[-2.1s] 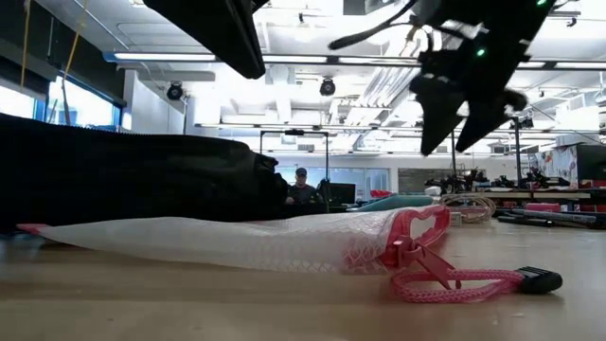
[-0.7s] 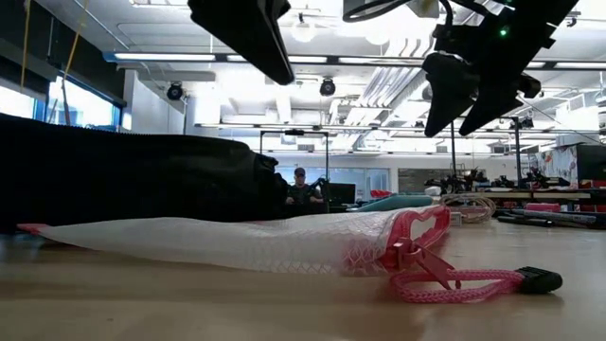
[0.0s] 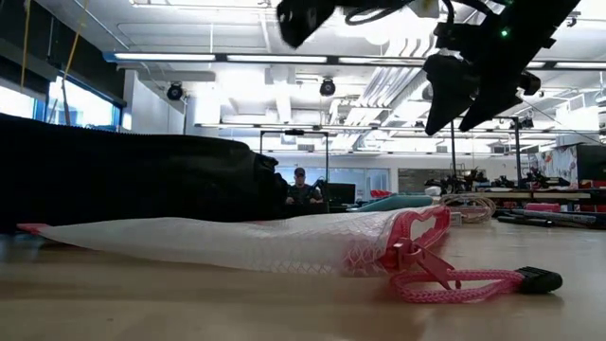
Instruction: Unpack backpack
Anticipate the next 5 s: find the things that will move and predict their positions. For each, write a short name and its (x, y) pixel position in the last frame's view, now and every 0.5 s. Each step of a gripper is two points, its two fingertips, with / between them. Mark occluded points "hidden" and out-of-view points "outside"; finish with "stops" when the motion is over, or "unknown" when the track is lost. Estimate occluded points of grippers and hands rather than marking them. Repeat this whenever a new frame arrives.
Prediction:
white mesh pouch with pink zipper: (275, 242) (275, 242) (258, 234) (239, 218) (223, 182) (210, 153) (212, 152) (221, 152) (227, 156) (234, 158) (240, 161)
flat teal case: (390, 206) (390, 206) (390, 206) (390, 206) (390, 206) (390, 206) (387, 203) (382, 180) (409, 128) (388, 133) (366, 139)
small white box: (425, 218) (425, 218) (425, 218) (425, 218) (425, 218) (424, 218) (413, 217) (397, 216) (400, 217) hidden hidden
left gripper: (293, 47)/(301, 40) (432, 171)/(475, 170) (375, 233)/(381, 222) (284, 213)/(301, 199) (229, 155)/(244, 145) (183, 110)/(197, 104) (178, 116)/(192, 109) (191, 117)/(204, 110) (197, 121)/(208, 114) (217, 100)/(226, 94) (237, 78)/(244, 74)
right gripper: (428, 134)/(462, 132) (447, 95)/(482, 102) (447, 95)/(482, 101) (445, 95)/(481, 101) (427, 151)/(448, 149) (413, 198)/(422, 191) (411, 209)/(419, 203) (401, 198)/(412, 191) (424, 144)/(434, 134) (403, 160)/(412, 151) (381, 177)/(391, 167)

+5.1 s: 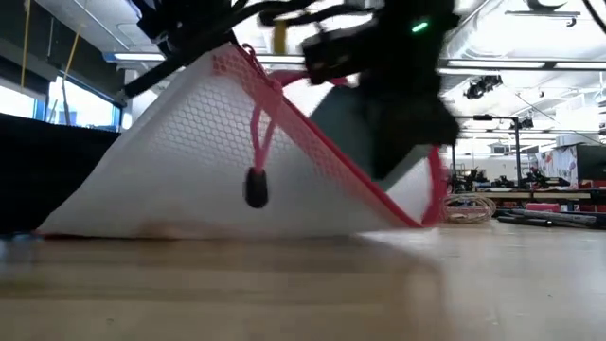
white mesh pouch with pink zipper: (241, 161) (238, 159) (242, 164) (236, 174) (218, 181) (201, 183) (209, 175) (217, 166) stops
flat teal case: (362, 140) (344, 196) (346, 217) (299, 217) (256, 215) (232, 213) hidden hidden hidden hidden hidden
left gripper: (241, 74)/(248, 70) (241, 75)/(248, 72) (244, 83)/(251, 80) (248, 119)/(256, 114) (248, 134)/(255, 129) (247, 128)/(255, 122) (261, 107)/(269, 102) (276, 86)/(283, 81) (283, 77)/(290, 72) (279, 84)/(287, 79) (276, 91)/(283, 87)
right gripper: (377, 180)/(386, 170) (373, 169)/(362, 142) (409, 216)/(404, 200) (333, 226)/(336, 215) (270, 229)/(279, 217) (248, 227)/(260, 214) (282, 198)/(293, 186) (317, 169)/(325, 159) (363, 151)/(371, 142) (429, 149)/(437, 142) (495, 148)/(502, 142)

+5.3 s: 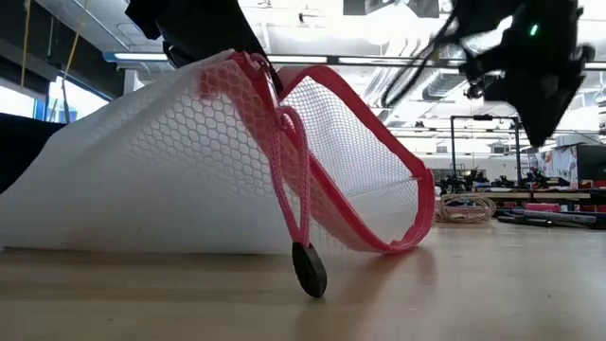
white mesh pouch with pink zipper: (218, 166) (218, 167) (218, 167) (218, 167) (215, 168) (216, 168) (218, 167) (218, 167) (218, 167) (229, 163) (238, 162)
black pen: (526, 222) (526, 222) (526, 222) (538, 223) (517, 193) (501, 213) (488, 247) (488, 247) (528, 203) (471, 158) hidden
left gripper: (274, 96)/(281, 91) (274, 98)/(281, 93) (274, 99)/(280, 94) (273, 100)/(280, 95) (271, 101)/(279, 96) (273, 99)/(280, 94) (276, 97)/(282, 92) (276, 98)/(282, 93) (274, 99)/(282, 95) (287, 83)/(294, 79) (296, 71)/(304, 67)
right gripper: (534, 147)/(542, 142) (535, 198)/(559, 188) (527, 222)/(550, 218) (557, 229)/(569, 225) (585, 190)/(594, 186) (542, 155)/(552, 151) (483, 124)/(494, 120) (479, 258)/(483, 242) (551, 209)/(555, 202) (485, 165)/(491, 158) (384, 141)/(394, 134)

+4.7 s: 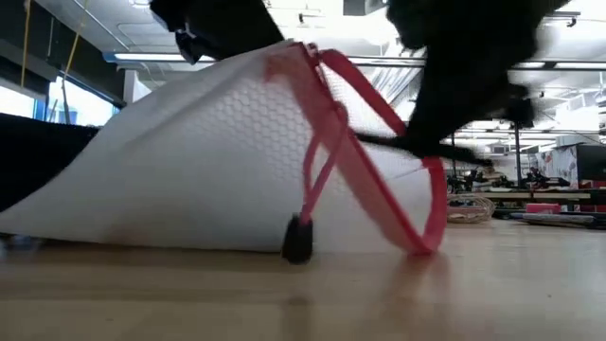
white mesh pouch with pink zipper: (237, 159) (240, 163) (208, 172) (208, 176) (208, 176) (207, 174) (206, 172) (214, 174) stops
black pen: (412, 147) hidden hidden hidden hidden hidden hidden hidden hidden hidden (369, 184)
left gripper: (295, 72)/(303, 67) (297, 71)/(304, 66) (220, 102)/(229, 97) (248, 98)/(256, 93) (250, 96)/(258, 91) (254, 94)/(261, 90) (258, 93)/(265, 88) (260, 94)/(268, 90) stops
right gripper: (407, 155)/(415, 147) (369, 132)/(380, 125) (362, 163)/(347, 135) (364, 183)/(343, 170) (372, 240)/(350, 227) (353, 233)/(334, 218) (333, 225)/(318, 208) (344, 184)/(317, 176) (349, 217)/(322, 208) (359, 225)/(348, 216) (349, 190)/(358, 182)

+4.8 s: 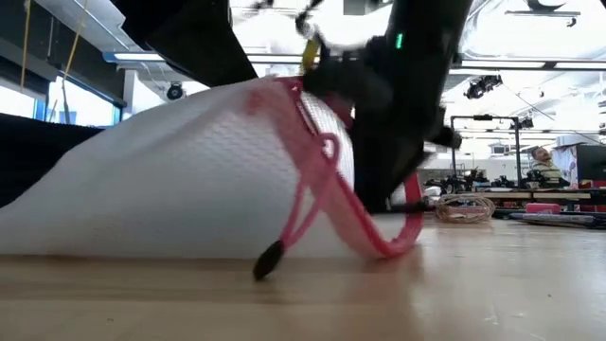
white mesh pouch with pink zipper: (216, 175) (217, 169) (215, 170) (214, 169) (216, 166) (219, 164) (225, 160) stops
black pen: (369, 208) (393, 191) (362, 146) hidden hidden hidden hidden hidden hidden hidden hidden
left gripper: (258, 96)/(265, 91) (268, 96)/(276, 92) (262, 96)/(270, 91) (255, 89)/(263, 84) (255, 79)/(262, 74) (254, 69)/(262, 63) (249, 64)/(256, 58) (241, 64)/(249, 58) (237, 67)/(244, 62) stops
right gripper: (367, 213)/(373, 205) (366, 198)/(374, 189) (324, 181)/(334, 173) (291, 169)/(302, 162) (294, 173)/(306, 168) (297, 178)/(311, 173) (357, 153)/(372, 150) (435, 129)/(451, 125) (422, 179)/(439, 169) (388, 216)/(409, 214) (381, 218)/(401, 216)

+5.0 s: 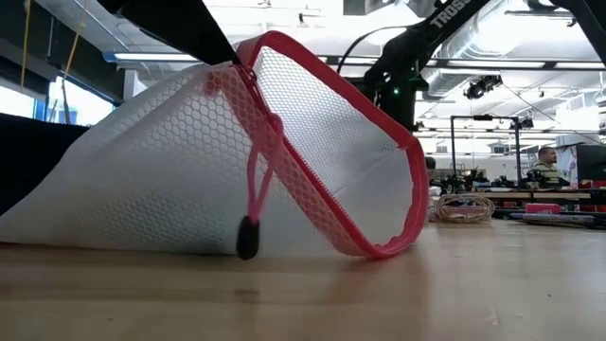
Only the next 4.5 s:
small white box: hidden hidden hidden (410, 218) (414, 218) (411, 218) (409, 218) (413, 217) (418, 217) (436, 185)
left gripper: (236, 70)/(243, 65) (236, 70)/(243, 65) (239, 71)/(247, 66) (246, 73)/(254, 67) stops
right gripper: (381, 218)/(401, 216) (379, 218)/(400, 216) (378, 218)/(399, 216) (391, 218)/(411, 216) (391, 220)/(410, 218) (389, 220)/(408, 218) (387, 220)/(406, 218) (394, 220)/(409, 217) (401, 220)/(413, 216) (414, 185)/(429, 181)

